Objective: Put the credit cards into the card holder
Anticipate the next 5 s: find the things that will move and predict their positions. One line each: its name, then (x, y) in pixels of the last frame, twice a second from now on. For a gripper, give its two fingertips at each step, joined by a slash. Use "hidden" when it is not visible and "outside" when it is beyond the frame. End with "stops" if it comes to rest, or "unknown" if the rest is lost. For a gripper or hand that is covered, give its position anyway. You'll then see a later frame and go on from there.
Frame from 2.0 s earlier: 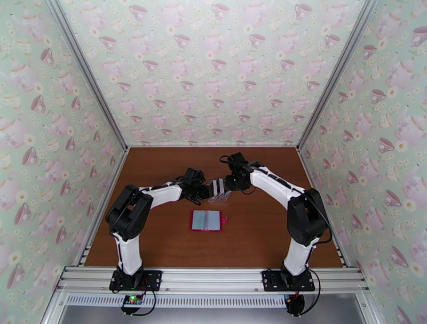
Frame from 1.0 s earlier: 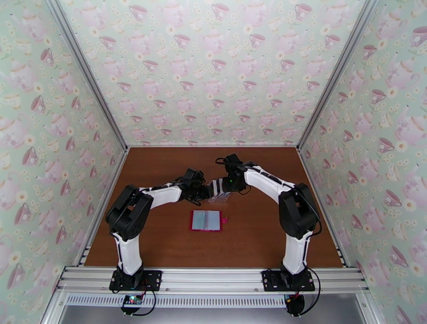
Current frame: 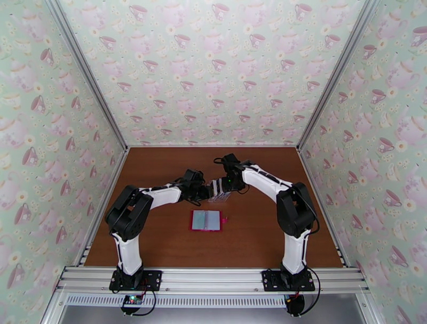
black credit card: hidden hidden hidden hidden hidden (226, 188) (226, 188) (226, 186) (223, 190) (216, 203) (211, 214)
left gripper: (213, 195)/(211, 187) (213, 195)/(211, 187) (213, 195)/(211, 187) (213, 195)/(211, 187) (213, 195)/(211, 187) (213, 195)/(211, 187) (213, 195)/(211, 187) (213, 195)/(211, 186) (209, 198)/(208, 190) (200, 211)/(200, 203) (196, 224)/(196, 216)
right gripper: (223, 190)/(223, 185) (224, 189)/(223, 184) (224, 189)/(223, 184) (224, 189)/(222, 185) (224, 189)/(221, 185) (224, 187)/(222, 185) (225, 186)/(223, 184) (226, 185)/(224, 182) (224, 190)/(224, 187) (219, 205)/(219, 202) (214, 216)/(214, 212)

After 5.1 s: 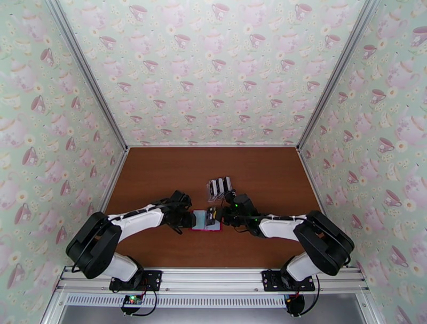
black credit card: (211, 216) (209, 217) (208, 218) (207, 219) (206, 220) (206, 220) (207, 221) (205, 221) (203, 221) stops
right gripper: (213, 217)/(213, 213) (212, 218)/(212, 215) (211, 219)/(211, 216) (210, 220)/(210, 217) (209, 221)/(209, 218) (209, 221)/(209, 218) (210, 222)/(210, 219) (207, 222)/(207, 219) (205, 223)/(205, 219) (203, 223)/(203, 219) (201, 223)/(201, 219)

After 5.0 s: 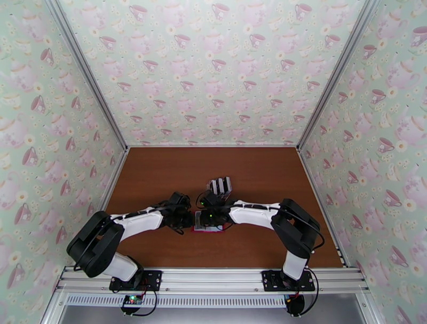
right gripper: (201, 223)/(201, 219) (203, 222)/(203, 218) (205, 221)/(205, 217) (209, 219)/(208, 215) (213, 217)/(212, 213) (214, 217)/(213, 213) (212, 216)/(211, 212) (209, 216)/(209, 212) stops

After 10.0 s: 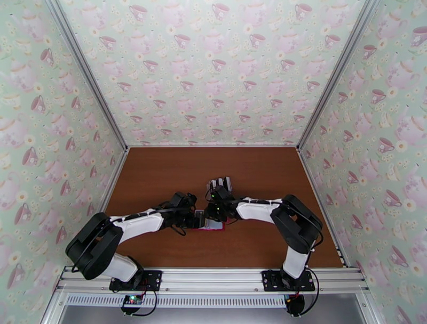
left gripper: (202, 226)/(202, 217) (202, 227)/(202, 218) (202, 226)/(202, 217) (202, 226)/(202, 217) (201, 226)/(201, 217) (200, 226)/(200, 217) (197, 225)/(197, 216) (193, 224)/(193, 215) (193, 222)/(193, 213) (199, 206)/(199, 197) (207, 195)/(206, 186)
right gripper: (206, 216)/(206, 212) (206, 215)/(206, 211) (204, 211)/(206, 206) (206, 212)/(207, 206) (207, 214)/(208, 209) (208, 217)/(209, 213) (209, 219)/(210, 215) (211, 219)/(211, 215) (213, 220)/(213, 216) (216, 203)/(217, 197) (224, 186)/(224, 179)

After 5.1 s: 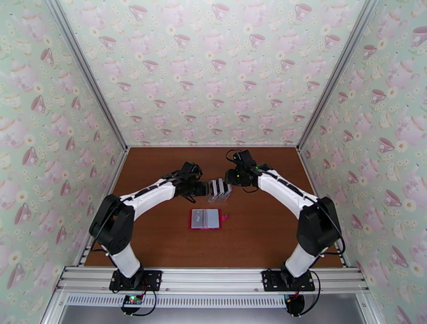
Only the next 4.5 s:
right gripper: (225, 183)/(225, 176) (224, 186)/(224, 180) stops

